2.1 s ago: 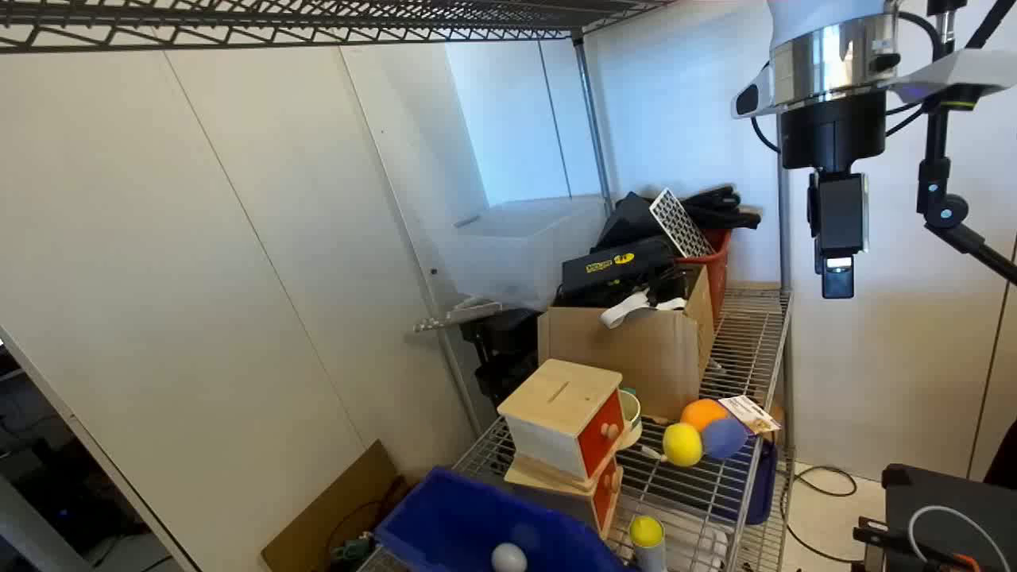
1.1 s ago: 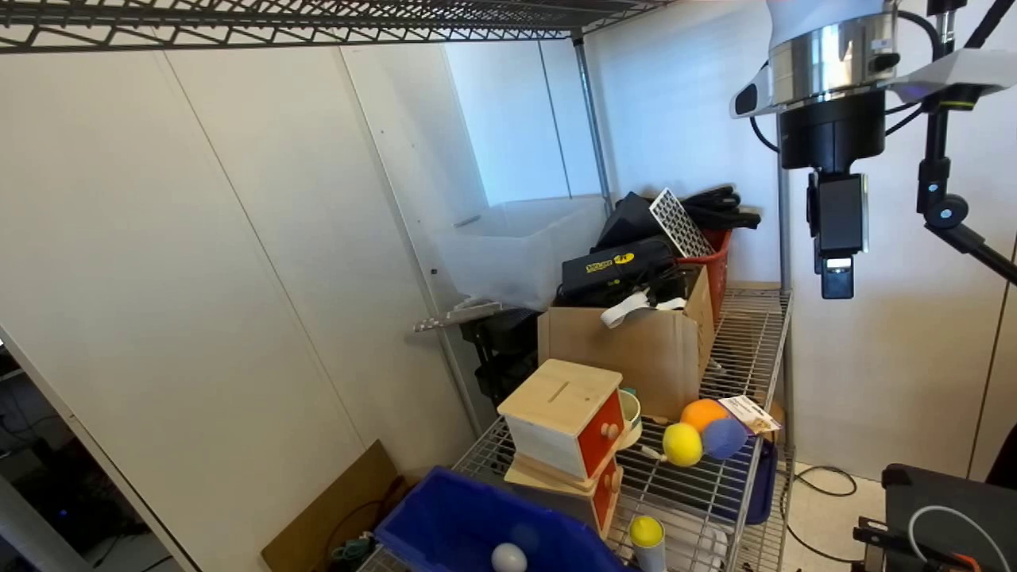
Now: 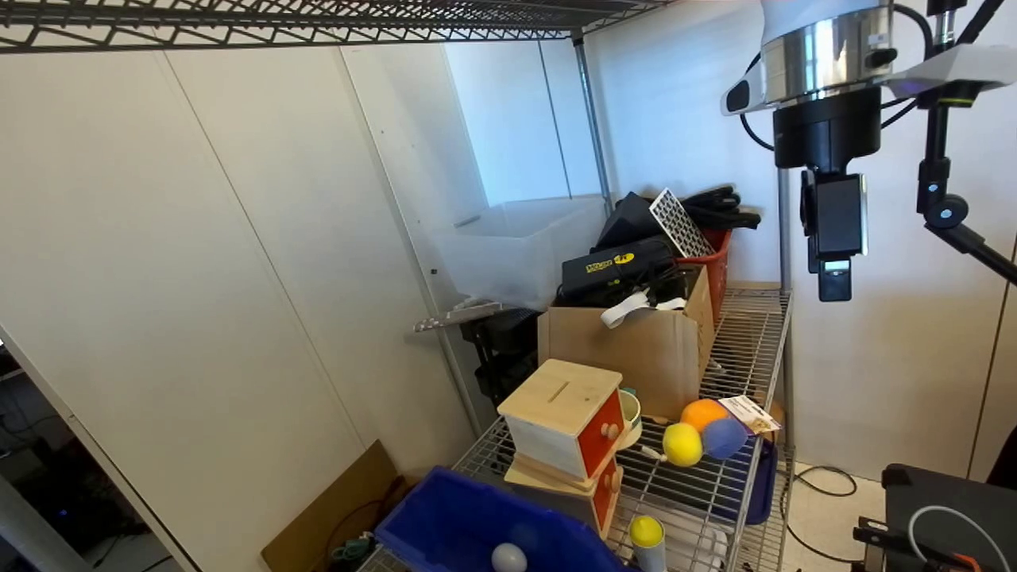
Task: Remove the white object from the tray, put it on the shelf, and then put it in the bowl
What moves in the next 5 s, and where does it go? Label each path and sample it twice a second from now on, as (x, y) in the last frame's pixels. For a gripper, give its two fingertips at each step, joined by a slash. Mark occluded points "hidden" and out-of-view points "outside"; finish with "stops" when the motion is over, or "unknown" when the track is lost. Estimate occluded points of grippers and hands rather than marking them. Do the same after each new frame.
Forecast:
gripper: (824, 271)/(836, 298) (815, 264)/(843, 300) (815, 264)/(851, 305) (815, 265)/(852, 305) (816, 266)/(852, 307) (817, 277)/(840, 324) (799, 306)/(818, 362) (806, 356)/(834, 418) (808, 372)/(844, 431) (810, 379)/(848, 440) (793, 415)/(827, 492)

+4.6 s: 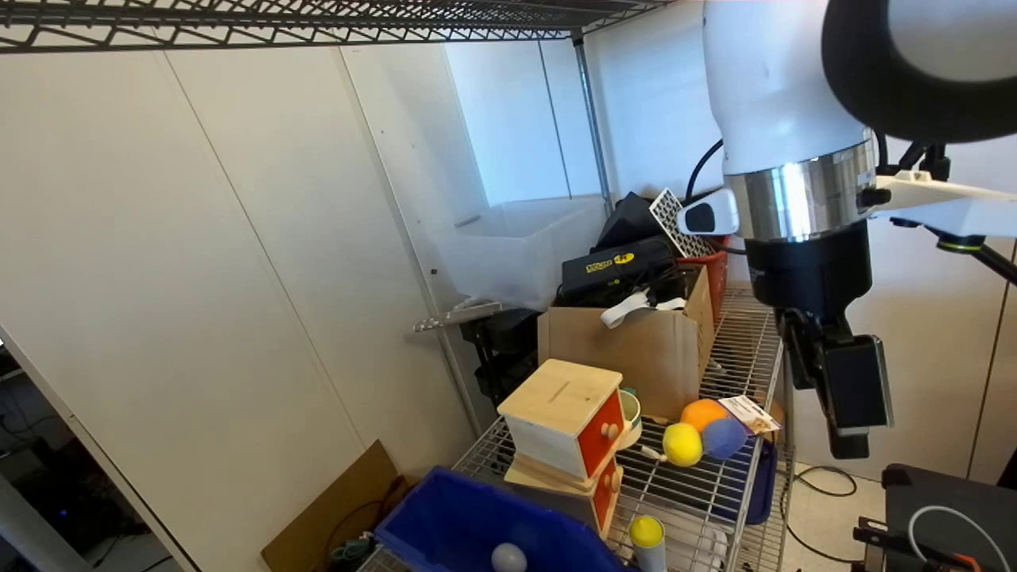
gripper: (810, 385)/(848, 448) (789, 417)/(820, 496) (777, 403)/(790, 481) (769, 412)/(781, 487) (769, 412)/(781, 487) (769, 412)/(781, 487) (770, 413)/(781, 487) (755, 410)/(751, 480) (735, 447)/(728, 514) (715, 469)/(706, 534) (688, 478)/(686, 550)

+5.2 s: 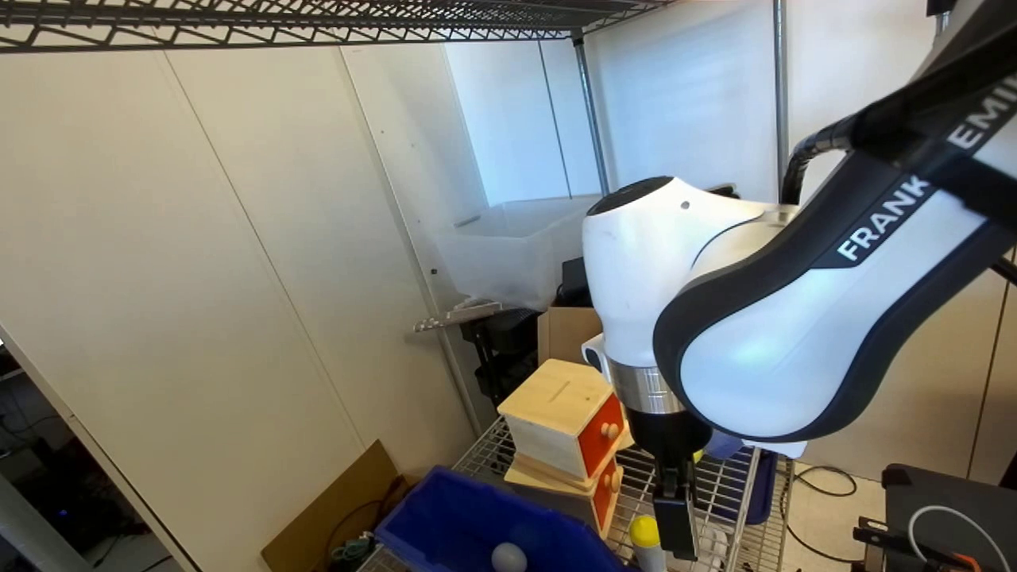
gripper: (687, 479)/(686, 550) (687, 478)/(688, 550) (665, 482)/(662, 556) (649, 511)/outside (632, 527)/outside (607, 542)/outside stops

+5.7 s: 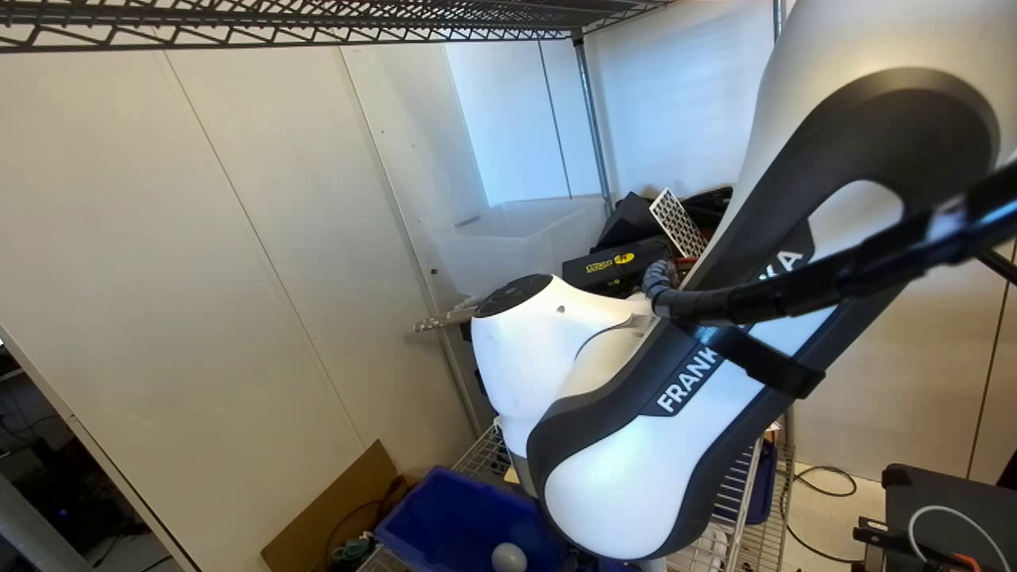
gripper: (606, 543)/outside (619, 553)/outside (620, 558)/outside (600, 550)/outside (598, 546)/outside (575, 533)/outside (560, 542)/outside (565, 554)/outside (567, 557)/outside outside outside

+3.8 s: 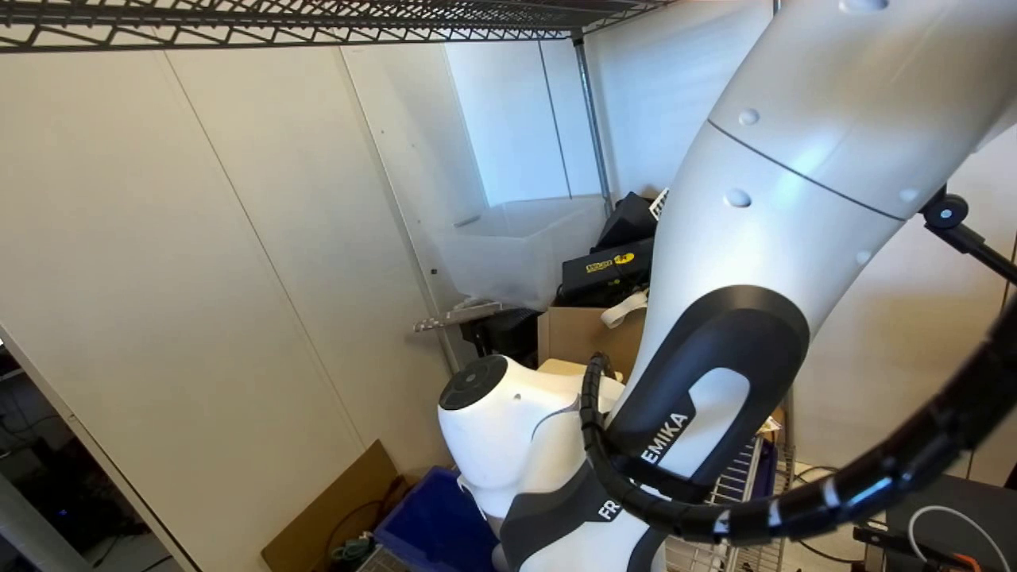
gripper: (567, 557)/outside (566, 559)/outside outside outside (566, 568)/outside (569, 568)/outside outside outside outside outside outside

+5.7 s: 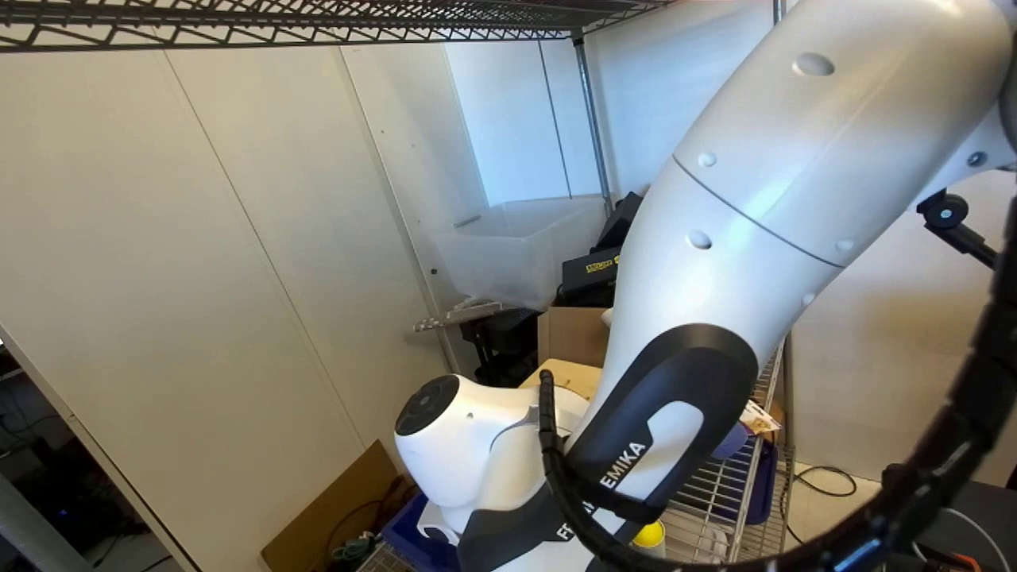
white plush toy: hidden hidden hidden (609, 558) (625, 531) (651, 505) (676, 471) (690, 459) stops
gripper: outside outside (571, 558)/(572, 561) (575, 537)/(576, 541) (609, 520)/(609, 524) (633, 490)/(632, 493) (662, 454)/(661, 457) (679, 442)/(677, 445) (678, 457)/(676, 460) stops

